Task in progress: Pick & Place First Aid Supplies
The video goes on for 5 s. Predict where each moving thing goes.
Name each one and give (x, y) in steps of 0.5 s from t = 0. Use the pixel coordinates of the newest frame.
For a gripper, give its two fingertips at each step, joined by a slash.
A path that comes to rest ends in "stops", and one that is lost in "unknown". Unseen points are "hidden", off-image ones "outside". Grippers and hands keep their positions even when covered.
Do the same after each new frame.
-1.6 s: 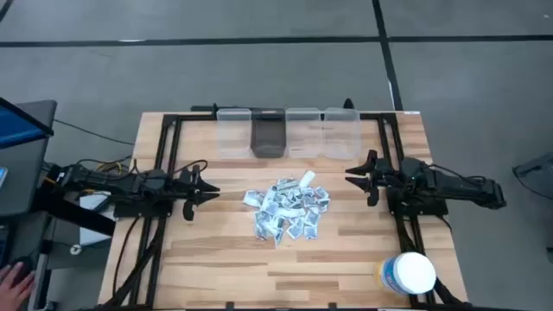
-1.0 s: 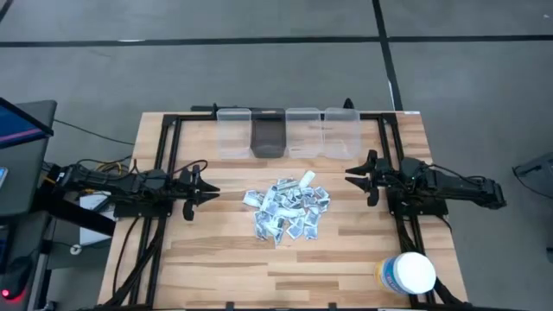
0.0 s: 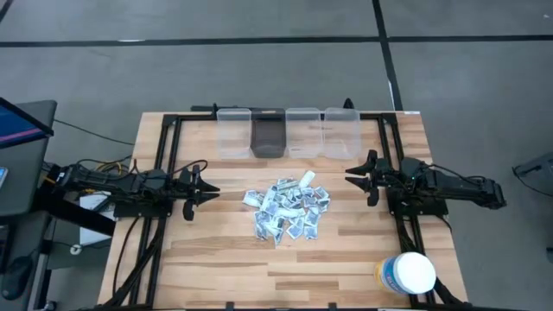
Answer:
robot's left gripper: (220, 191)/(220, 195) (220, 191)/(220, 195) (219, 185)/(218, 190) (218, 179)/(218, 183) (193, 139)/(194, 142) (207, 134)/(209, 138) (216, 131)/(218, 135) (226, 158)/(227, 159) (231, 162)/(231, 163) (231, 166)/(232, 169) (234, 165)/(235, 169)
robot's right gripper: (345, 177)/(345, 171) (345, 177)/(345, 171) (345, 177)/(345, 171) (345, 176)/(346, 169) (354, 161)/(354, 156) (371, 136)/(370, 132) (332, 146)/(334, 139) (323, 160)/(325, 153) (323, 180)/(325, 174) (324, 194)/(325, 189) (325, 194)/(327, 189)

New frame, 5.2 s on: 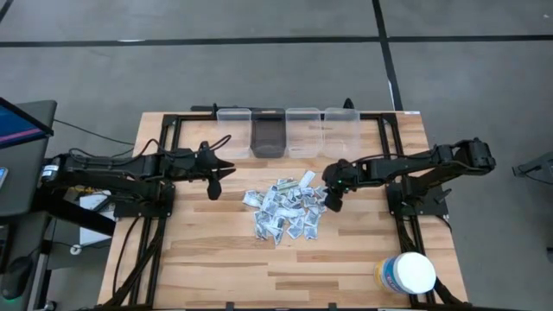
small blue-white wipe packet: (321, 193) (321, 193) (321, 192) (320, 188) (317, 177) (320, 152) (336, 129) (350, 127) (347, 142) hidden hidden
robot's right gripper: (323, 190)/(325, 185) (321, 192)/(323, 188) (323, 191)/(323, 190) (320, 187)/(320, 187) (314, 175)/(314, 175) (317, 151)/(317, 151) (339, 119)/(339, 119) (349, 126)/(349, 126) (347, 128)/(351, 126) (335, 138)/(338, 134) (325, 179)/(325, 173)

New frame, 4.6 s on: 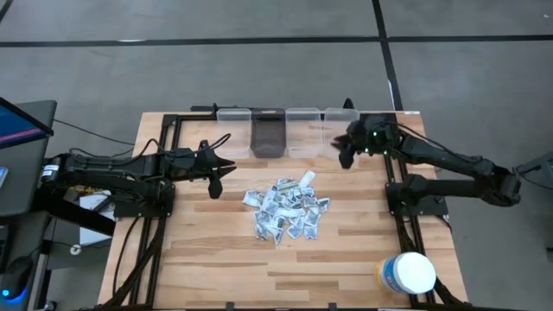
small blue-white wipe packet: (323, 205) (323, 205) (323, 205) (323, 205) (323, 205) (324, 204) (325, 201) (324, 200) (321, 198) (311, 175) (305, 162)
robot's right gripper: (329, 146)/(332, 142) (325, 184)/(325, 178) (317, 203)/(316, 198) (322, 208)/(322, 203) (325, 208)/(324, 205) (323, 202)/(323, 202) (324, 191)/(324, 191) (328, 202)/(328, 196) (327, 198)/(327, 198) (313, 171)/(313, 171) (311, 128)/(311, 128)

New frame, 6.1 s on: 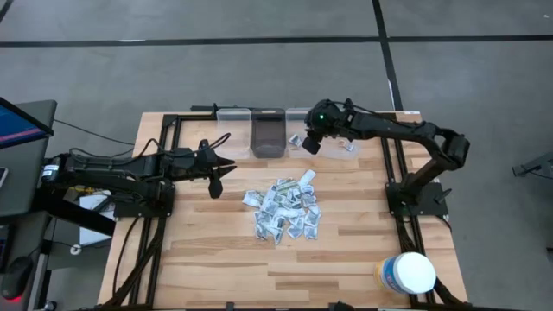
small blue-white wipe packet: (309, 200) (309, 200) (309, 200) hidden hidden hidden hidden (303, 184) (298, 175) (293, 163) (288, 141)
robot's right gripper: (304, 132)/(307, 126) (297, 179)/(297, 174) (301, 201)/(300, 195) (303, 217)/(302, 212) (309, 209)/(308, 203) (311, 204)/(310, 201) (312, 201)/(311, 201) (302, 188)/(302, 188) (296, 176)/(296, 176) (295, 164)/(295, 164) (290, 144)/(289, 144)

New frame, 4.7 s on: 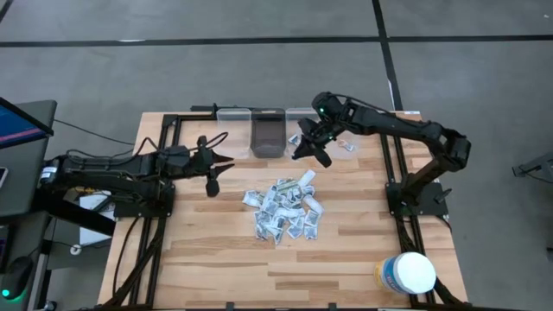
small blue-white wipe packet: (291, 157) (289, 128) (293, 118) (297, 131) hidden (300, 138) stops
small blue-white wipe packet: (308, 191) (308, 191) (308, 191) (308, 191) (308, 191) (308, 191) hidden hidden hidden hidden (291, 176)
robot's left gripper: (233, 159)/(235, 164) (231, 149)/(232, 153) (229, 140)/(230, 143) (229, 140)/(231, 144) (233, 150)/(234, 154) (234, 157)/(235, 161) stops
robot's right gripper: (292, 157)/(292, 157) (289, 132)/(289, 132) (293, 119)/(293, 119) (296, 130)/(298, 125) (290, 155)/(289, 149) (302, 182)/(300, 176) (315, 194)/(312, 188) (313, 196)/(310, 190) (313, 195)/(311, 192) (313, 194)/(313, 194) (302, 185)/(302, 185)

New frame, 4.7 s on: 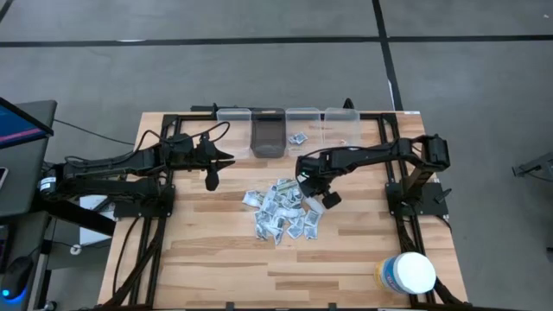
small blue-white wipe packet: hidden (291, 176) (274, 141) (265, 143) stops
white wrapped bandage: (313, 204) (313, 204) (313, 204) (313, 204) (313, 204) (313, 204) (313, 204) (312, 204) (311, 203) (310, 202) (305, 185)
robot's right gripper: (311, 191)/(311, 191) (295, 179)/(295, 179) (279, 145)/(279, 145) (268, 131)/(268, 131) (272, 131)/(272, 131) (302, 166)/(302, 166) (309, 195)/(309, 194) (311, 203)/(309, 198) (310, 205)/(309, 201) (312, 202)/(312, 202) (304, 183)/(304, 183)

